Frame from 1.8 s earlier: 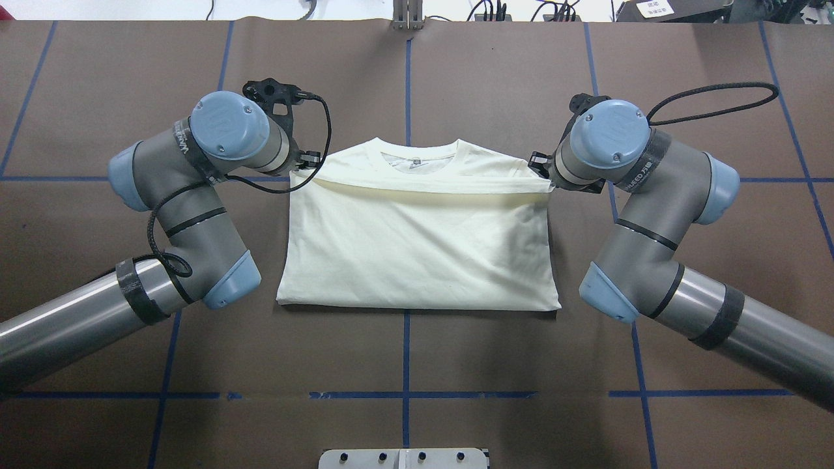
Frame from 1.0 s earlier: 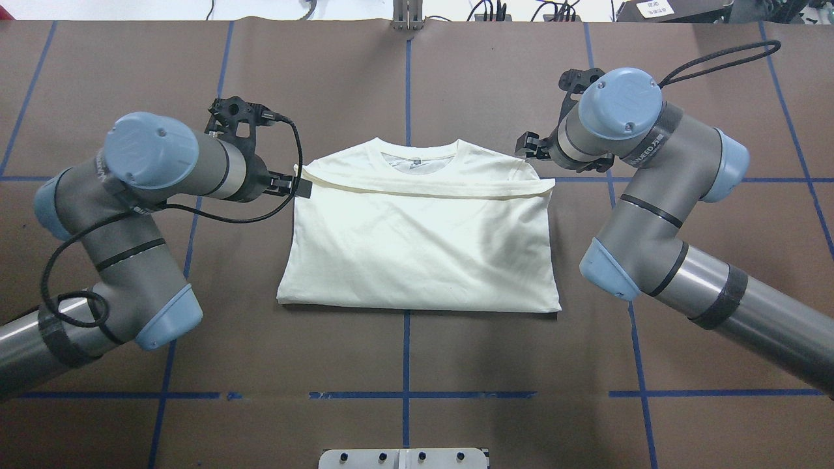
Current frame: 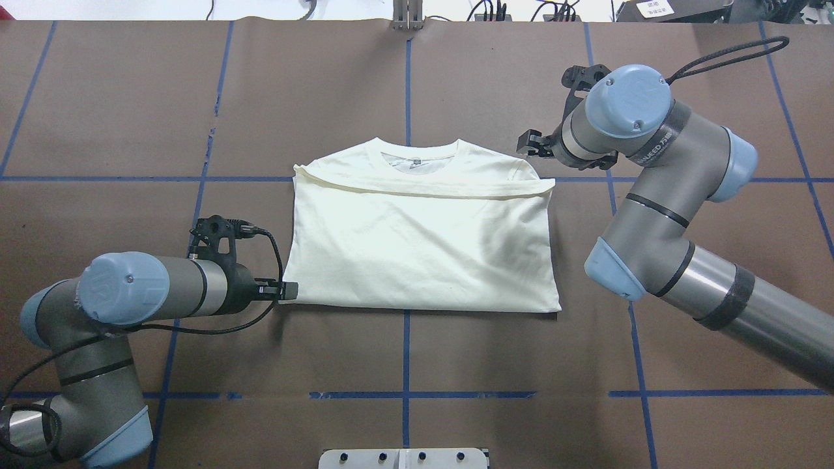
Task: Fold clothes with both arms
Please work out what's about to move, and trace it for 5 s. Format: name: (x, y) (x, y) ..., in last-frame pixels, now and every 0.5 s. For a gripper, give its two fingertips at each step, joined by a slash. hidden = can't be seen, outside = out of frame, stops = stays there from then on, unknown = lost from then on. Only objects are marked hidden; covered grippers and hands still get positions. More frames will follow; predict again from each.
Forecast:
cream T-shirt: (420, 231) (420, 231) (419, 231) (417, 232) (383, 216) (354, 188) (347, 181) stops
robot's left gripper: (267, 286)/(296, 289) (272, 296)/(300, 299) (286, 299)/(292, 300) (279, 288)/(279, 288) (239, 189)/(240, 189) (257, 95)/(258, 96) (235, 74)/(255, 79) (203, 76)/(243, 90) stops
robot's right gripper: (530, 156)/(578, 165) (530, 157)/(578, 166) (531, 157)/(578, 166) (530, 157)/(577, 165) (529, 156)/(577, 165) (526, 154)/(574, 163) (505, 161)/(553, 172) (453, 169)/(495, 181) (436, 188)/(470, 197) (430, 203)/(462, 210) (431, 207)/(456, 213)

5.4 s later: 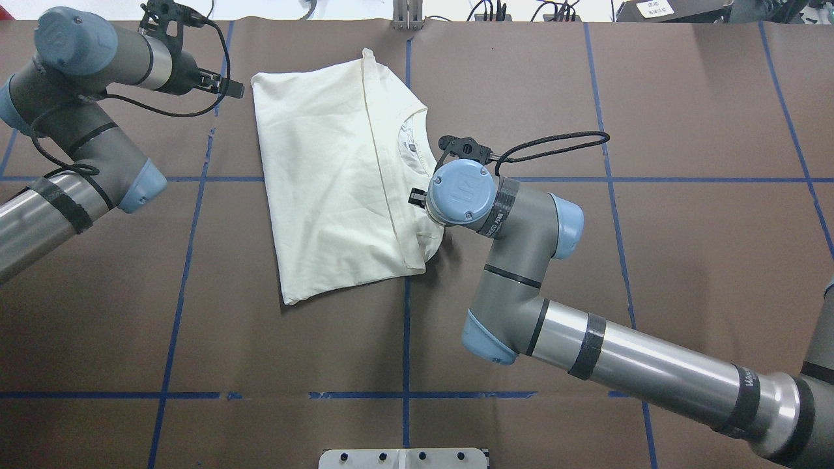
cream T-shirt: (347, 180) (363, 191) (381, 203) (392, 213) stops
robot's right gripper: (440, 210)/(442, 211) (443, 210)/(443, 210) (471, 252)/(472, 252) (480, 269)/(491, 271) (452, 295)/(499, 290) (432, 331)/(481, 317) (441, 325)/(463, 317) (441, 332)/(461, 323) (443, 327)/(447, 326) (444, 325)/(444, 325) (454, 321)/(455, 321)

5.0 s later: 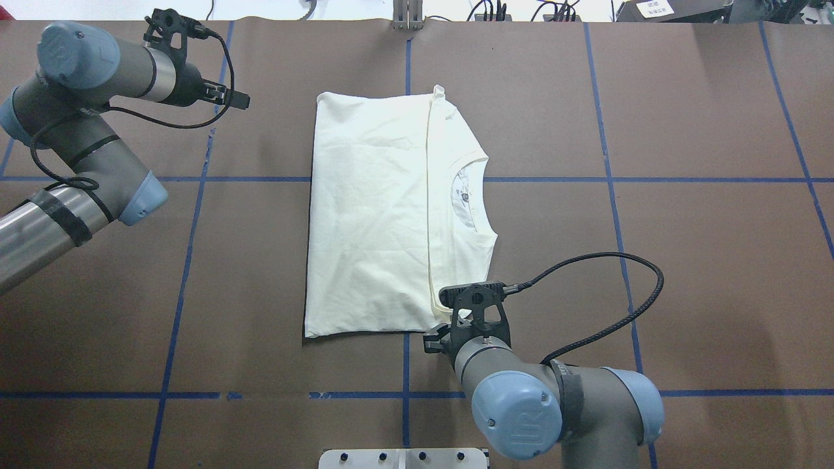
cream T-shirt: (395, 215) (402, 223) (407, 228) stops
robot's left gripper: (209, 90)/(248, 103) (207, 96)/(246, 109) (208, 100)/(247, 112) (217, 104)/(256, 114) (264, 157)/(303, 155) (296, 259)/(335, 246) (320, 309)/(348, 295) (314, 321)/(341, 308) (320, 340)/(349, 328) (322, 349)/(351, 337) (337, 339)/(341, 338)
robot's right gripper: (454, 321)/(455, 321) (482, 343)/(482, 344) (461, 337)/(496, 343) (448, 298)/(499, 304) (468, 279)/(513, 295) (489, 259)/(531, 281) stops

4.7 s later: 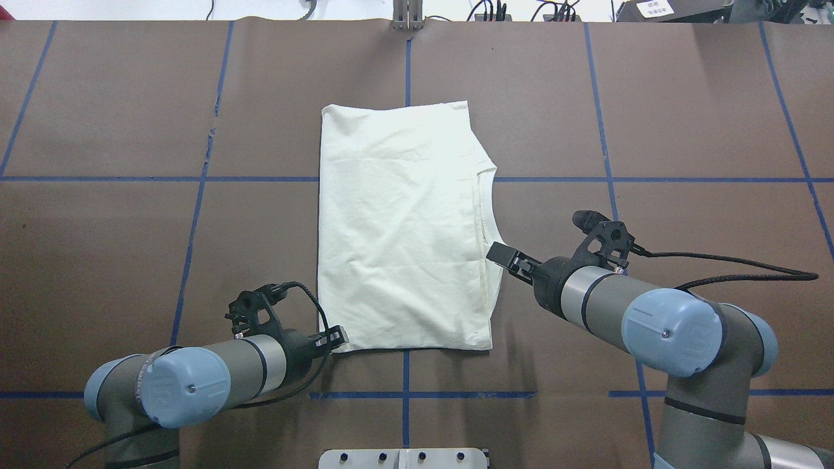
cream T-shirt: (407, 228) (407, 228) (407, 228) (407, 228) (407, 228) (407, 228) (407, 232) (403, 247) (393, 285) (394, 270) (395, 260)
robot's left gripper: (327, 345)/(349, 335) (339, 339)/(341, 338) (342, 339)/(344, 338) (344, 339)/(345, 338) (343, 339)/(345, 338) (344, 339)/(345, 338) (345, 339)/(347, 338) (340, 348)/(342, 348) (312, 360)/(314, 360) (314, 270)/(316, 269) (317, 223)/(319, 222)
robot's right gripper: (491, 253)/(531, 276) (487, 255)/(525, 280) (468, 267)/(506, 293) (468, 294)/(504, 318) (468, 307)/(502, 328) (475, 314)/(485, 320) (478, 314)/(480, 315) (486, 307)/(487, 308) (501, 315)/(502, 316) (478, 260)/(480, 261) (461, 222)/(462, 223)

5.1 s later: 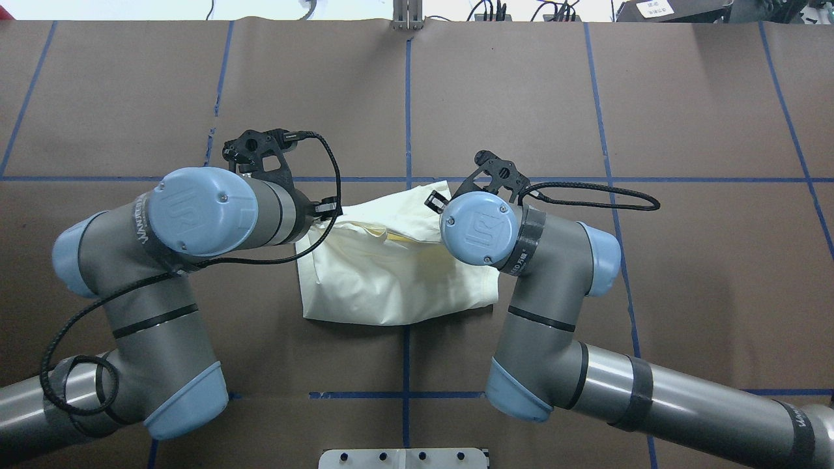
robot's left gripper: (317, 217)/(319, 216) (315, 211)/(317, 211) (300, 204)/(326, 203) (275, 189)/(325, 190) (275, 189)/(325, 190) (275, 189)/(324, 190) (274, 192)/(324, 193) stops
robot's right gripper: (457, 219)/(458, 220) (455, 218)/(456, 219) (436, 205)/(464, 218) (406, 221)/(454, 232) (400, 239)/(448, 244) (411, 220)/(457, 224) (419, 169)/(465, 176) (414, 170)/(459, 181) (426, 195)/(456, 204) (434, 199)/(449, 203) (419, 200)/(455, 209)

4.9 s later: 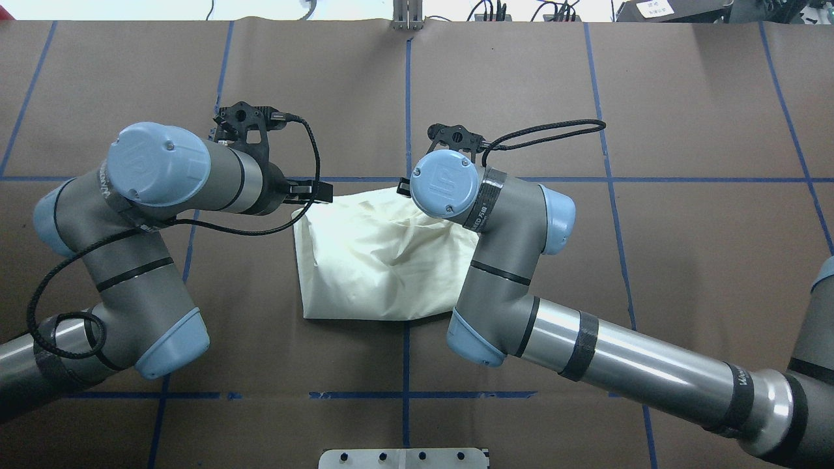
robot's left gripper: (276, 196)/(326, 197) (277, 196)/(326, 198) (277, 197)/(326, 198) (276, 198)/(325, 198) (275, 198)/(324, 199) (276, 200)/(324, 199) (274, 202)/(322, 202) (284, 228)/(329, 231) (306, 278)/(344, 296) (311, 273)/(346, 296) (315, 272)/(347, 295)
robot's right gripper: (425, 198)/(452, 206) (415, 211)/(447, 219) (421, 214)/(443, 219) (428, 210)/(448, 215) (437, 211)/(439, 211) (447, 199)/(448, 199) (444, 190)/(462, 195) (418, 164)/(463, 173) (420, 158)/(468, 167) (425, 160)/(473, 169) (428, 161)/(476, 170)

